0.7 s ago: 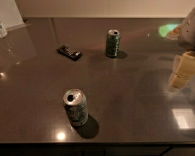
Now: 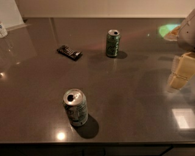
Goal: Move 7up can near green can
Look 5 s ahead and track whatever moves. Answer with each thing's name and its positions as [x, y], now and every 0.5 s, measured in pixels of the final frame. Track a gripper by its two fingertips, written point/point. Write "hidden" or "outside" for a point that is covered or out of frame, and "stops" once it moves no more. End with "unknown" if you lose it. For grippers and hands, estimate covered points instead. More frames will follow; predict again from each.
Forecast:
silver-green 7up can: [76, 108] [76, 108] [76, 108] [76, 108] [76, 108] [76, 108] [76, 108] [76, 108] [76, 104] [79, 95] [94, 78]
robot gripper: [164, 38]/[169, 91] [150, 46]/[155, 98] [135, 54]/[140, 105] [121, 61]/[125, 112] [106, 68]/[109, 120] [94, 74]/[96, 127] [87, 77]/[86, 132] [80, 81]/[78, 128] [77, 84]/[73, 118] [80, 81]/[75, 103] [95, 66]/[88, 85]

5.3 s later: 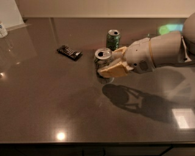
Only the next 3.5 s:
silver-green 7up can: [104, 66] [113, 55] [118, 51] [121, 50] [125, 50] stops
robot gripper: [105, 56]/[98, 71] [114, 47]/[107, 59] [119, 44]/[112, 54] [122, 44]/[116, 53] [126, 44]/[119, 51] [126, 45]/[119, 52] [128, 43]/[118, 56] [129, 41]/[117, 60]

